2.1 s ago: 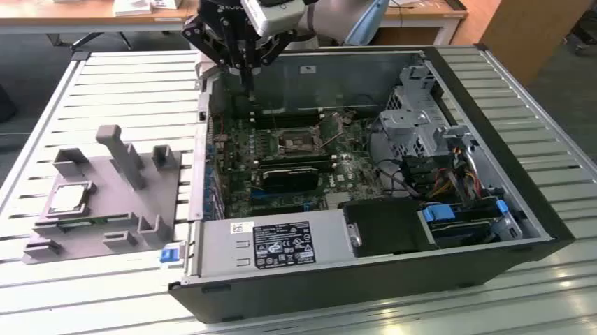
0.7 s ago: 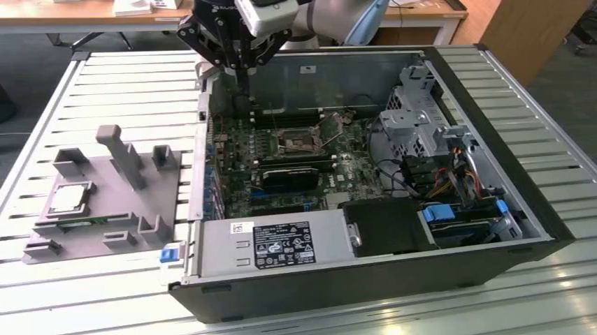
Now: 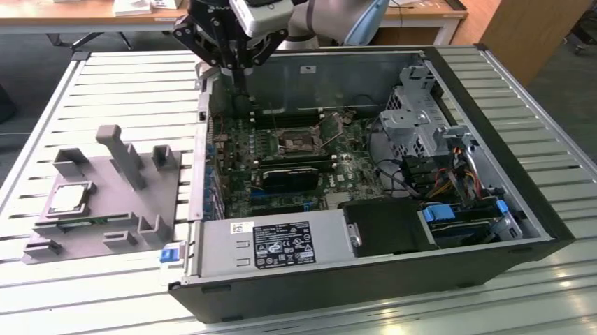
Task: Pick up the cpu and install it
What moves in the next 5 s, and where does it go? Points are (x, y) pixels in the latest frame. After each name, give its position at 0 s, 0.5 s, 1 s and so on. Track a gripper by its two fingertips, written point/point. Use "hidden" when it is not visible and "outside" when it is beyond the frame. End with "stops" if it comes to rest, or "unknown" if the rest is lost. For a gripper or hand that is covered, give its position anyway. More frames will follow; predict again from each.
gripper: (242, 101)/(242, 101) (241, 101)/(240, 101) (240, 101)/(240, 101) (239, 101)/(238, 101) (238, 102)/(237, 102) (236, 102)/(235, 102) (234, 102)/(234, 102) (232, 102)/(232, 102) (229, 103)/(229, 103) (226, 103)/(225, 103) (222, 104)/(222, 104)

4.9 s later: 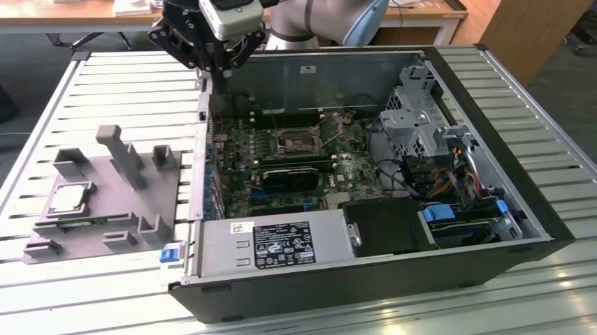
gripper: (223, 104)/(222, 104) (220, 104)/(220, 104) (218, 104)/(218, 104) (215, 105)/(214, 105) (212, 105)/(212, 105) (209, 105)/(208, 105) (205, 105)/(204, 105) (200, 106)/(200, 106) (196, 106)/(196, 106) (194, 106)/(193, 106) (191, 107)/(191, 107)

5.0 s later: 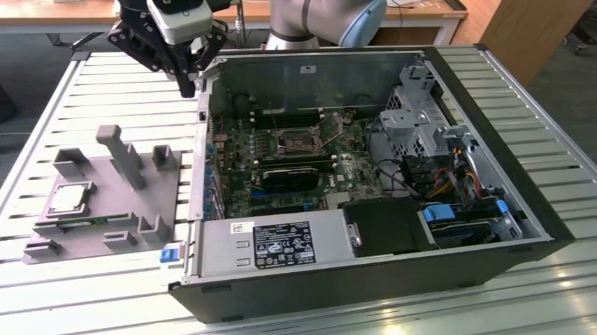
gripper: (191, 107)/(191, 107) (189, 107)/(188, 107) (186, 108)/(186, 108) (183, 108)/(183, 108) (181, 109)/(180, 109) (178, 109)/(177, 109) (175, 110)/(174, 110) (172, 110)/(172, 110) (170, 111)/(169, 111) (167, 111)/(167, 111) (164, 112)/(164, 112)

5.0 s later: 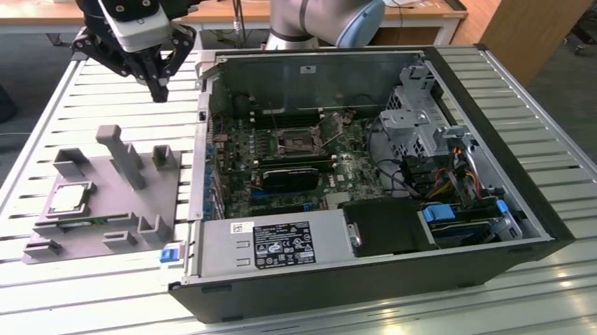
gripper: (164, 112)/(164, 112) (162, 112)/(162, 112) (160, 113)/(159, 113) (157, 113)/(157, 113) (154, 114)/(154, 114) (150, 115)/(150, 115) (146, 115)/(145, 115) (143, 116)/(142, 116) (139, 116)/(139, 116) stops

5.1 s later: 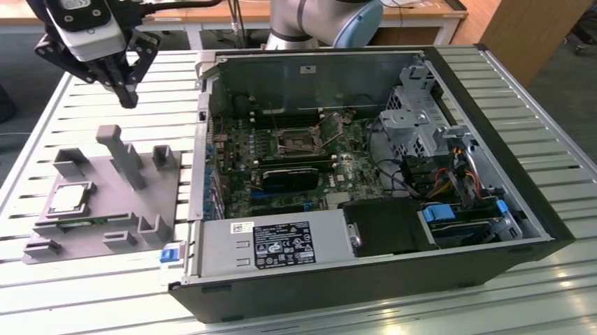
gripper: (134, 118)/(134, 118) (132, 119)/(132, 119) (130, 119)/(129, 119) (127, 120)/(127, 120) (125, 121)/(125, 121) (123, 121)/(123, 121) (121, 122)/(121, 122) (119, 123)/(118, 123) (117, 123)/(116, 123) (114, 124)/(114, 124) (112, 124)/(111, 124)

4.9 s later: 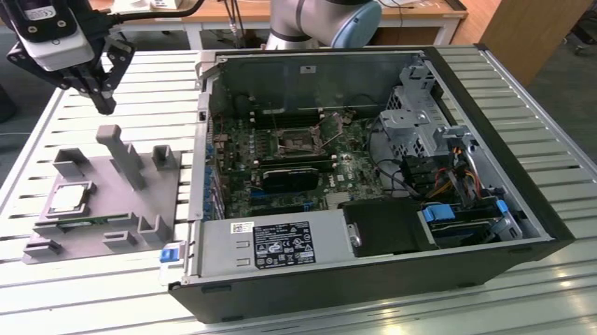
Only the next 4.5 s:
gripper: (112, 124)/(112, 124) (110, 125)/(110, 125) (108, 125)/(107, 125) (105, 126)/(105, 126) (103, 126)/(102, 126) (100, 127)/(100, 127) (98, 128)/(97, 128) (95, 128)/(95, 128) (93, 129)/(93, 129) (90, 130)/(90, 130)

